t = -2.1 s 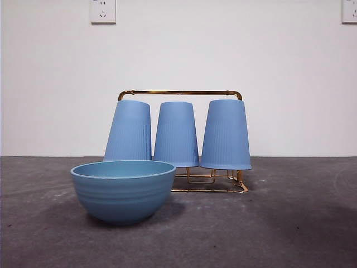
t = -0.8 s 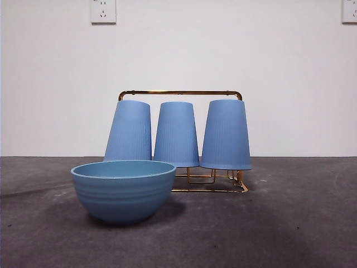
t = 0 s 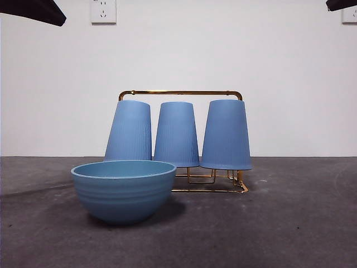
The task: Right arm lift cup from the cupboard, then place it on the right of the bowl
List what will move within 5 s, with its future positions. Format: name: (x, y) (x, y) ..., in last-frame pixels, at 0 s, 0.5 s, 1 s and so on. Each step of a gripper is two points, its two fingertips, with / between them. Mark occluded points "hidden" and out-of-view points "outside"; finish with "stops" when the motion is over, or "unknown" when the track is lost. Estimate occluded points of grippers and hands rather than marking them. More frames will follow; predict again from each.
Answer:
blue ribbed cup: (226, 135) (226, 135) (226, 135) (226, 135) (226, 135) (226, 135) (224, 136) (226, 111) (224, 68) (257, 48) (249, 61)
left gripper: (61, 25)/(65, 19) (52, 39)/(75, 7) (47, 44)/(79, 1) (38, 45)/(70, 0) (37, 45)/(70, 0) (38, 46)/(70, 0) (39, 46)/(71, 0) (41, 45)/(73, 0) (42, 46)/(75, 0) (44, 57)/(79, 8) (67, 76)/(99, 16)
right gripper: (329, 10)/(326, 3) (336, 19)/(315, 0) (331, 28)/(302, 1) (299, 62)/(264, 25) (263, 90)/(224, 71) (251, 103)/(211, 99) (244, 113)/(209, 115) (245, 90)/(211, 92) (245, 50)/(211, 47) (285, 26)/(244, 17) (287, 42)/(244, 19)

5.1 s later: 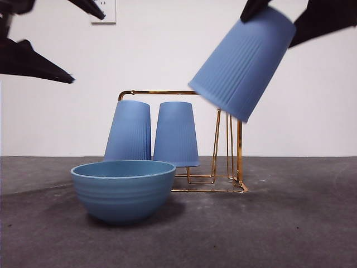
blue ribbed cup: (245, 65) (206, 97) (197, 80) (188, 85) (183, 89) (192, 91) (207, 99) (215, 119) (214, 157) (220, 171) (223, 172)
left gripper: (73, 81)/(104, 18) (122, 101)/(139, 27) (144, 113)/(152, 45) (156, 93)/(163, 44) (159, 72)/(165, 62) (175, 66)/(180, 60) (203, 70)/(208, 66) (226, 88)/(231, 86) (231, 129)/(236, 130) (230, 142)/(243, 148) (176, 80)/(220, 67)
right gripper: (286, 48)/(243, 21) (253, 93)/(217, 54) (242, 81)/(211, 37) (231, 88)/(202, 43) (233, 93)/(204, 45) (261, 92)/(232, 38) outside outside outside outside outside

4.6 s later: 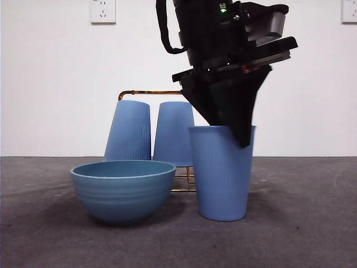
left gripper: (228, 142)/(244, 148) (166, 70)/(213, 54) (28, 19)/(45, 11) outside outside outside outside outside outside outside outside

